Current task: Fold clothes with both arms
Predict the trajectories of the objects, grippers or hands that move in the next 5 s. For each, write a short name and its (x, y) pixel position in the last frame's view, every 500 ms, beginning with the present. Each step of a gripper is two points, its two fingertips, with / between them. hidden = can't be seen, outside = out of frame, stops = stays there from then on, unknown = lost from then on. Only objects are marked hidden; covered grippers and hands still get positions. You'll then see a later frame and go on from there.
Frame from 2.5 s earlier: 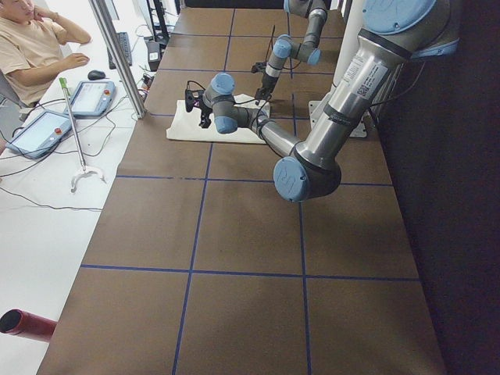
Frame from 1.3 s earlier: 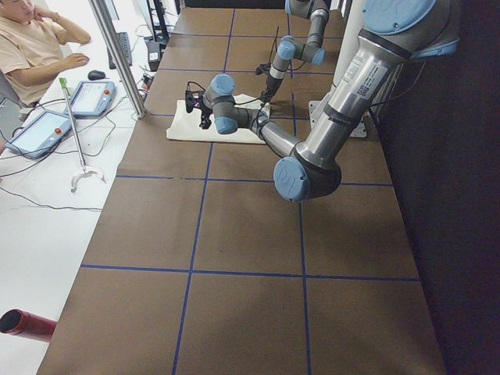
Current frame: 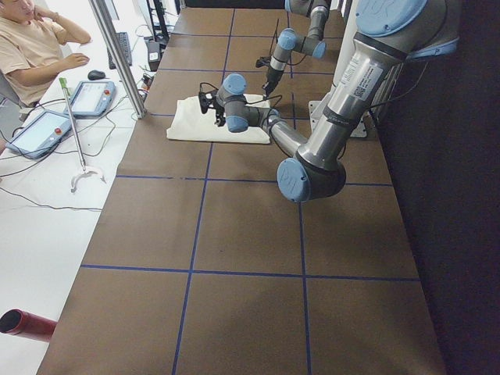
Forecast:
cream shirt: (221, 120) (225, 117) (225, 116) (225, 116) (225, 116) (226, 116) (228, 115) (230, 114) (229, 114) (226, 115) (221, 115)
robot's left gripper: (222, 123)/(217, 105) (260, 133)/(253, 117) (276, 141)/(269, 127) (276, 141)/(270, 130) (275, 141)/(270, 132) (273, 138)/(272, 138) (274, 132)/(274, 131) (283, 115)/(283, 115) (261, 112)/(261, 111) (229, 113)/(229, 113) (217, 119)/(217, 118)
robot's right gripper: (265, 98)/(265, 98) (266, 95)/(266, 94) (267, 95)/(267, 95) (267, 95)/(267, 95) (267, 95)/(267, 95) (266, 94)/(266, 94) (267, 93)/(267, 93) (279, 85)/(279, 85) (257, 83)/(257, 83) (229, 83)/(229, 83) (216, 91)/(216, 91)

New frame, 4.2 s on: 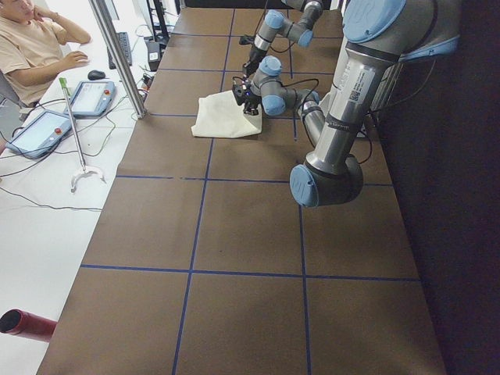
cream shirt: (229, 114) (224, 115) (219, 116) stops
robot's left gripper: (245, 113)/(245, 112) (222, 115)/(222, 115) (214, 120)/(214, 119) (206, 124)/(206, 124) (203, 127)/(202, 126) (198, 131)/(197, 126) (217, 117)/(216, 113) (225, 118)/(225, 118) (223, 135)/(223, 135) (221, 137)/(221, 137) (223, 130)/(223, 130)
robot's right gripper: (244, 81)/(244, 81) (221, 87)/(221, 87) (214, 93)/(214, 93) (208, 95)/(208, 95) stops

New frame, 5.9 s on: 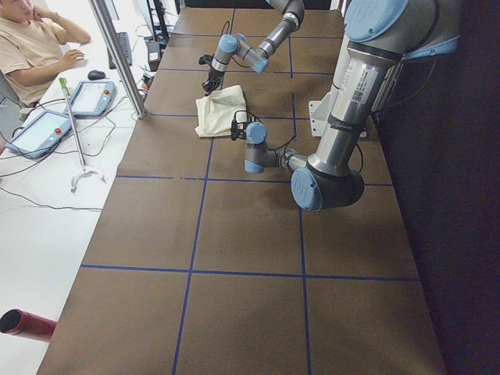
robot's left gripper: (251, 129)/(251, 129) (251, 121)/(251, 121) (236, 115)/(236, 115) (234, 125)/(234, 124) (237, 128)/(237, 128) (238, 130)/(238, 130) (237, 136)/(237, 136) (221, 155)/(221, 155) (205, 201)/(205, 201) (184, 219)/(184, 219) (207, 223)/(211, 212)
robot's right gripper: (207, 97)/(207, 97) (207, 96)/(207, 96) (206, 96)/(207, 96) (206, 96)/(206, 96) (207, 96)/(207, 96) (203, 92)/(209, 90) (207, 83)/(217, 80) (220, 79)/(228, 76) (232, 56)/(236, 50) (236, 24)/(238, 17) (248, 7)/(248, 1)

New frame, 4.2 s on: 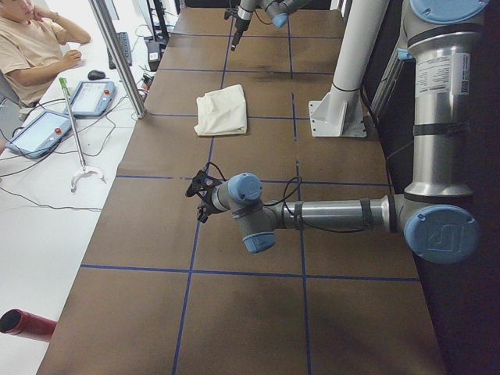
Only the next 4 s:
robot's left gripper: (194, 215)/(194, 215) (185, 216)/(186, 215) (226, 233)/(232, 212) (235, 254)/(241, 226) (230, 254)/(237, 227) (225, 254)/(233, 227) (223, 253)/(231, 227) (218, 248)/(227, 221) (217, 247)/(227, 220)
robot's right gripper: (233, 44)/(236, 36) (241, 11)/(242, 5) (251, 9)/(251, 2) stops

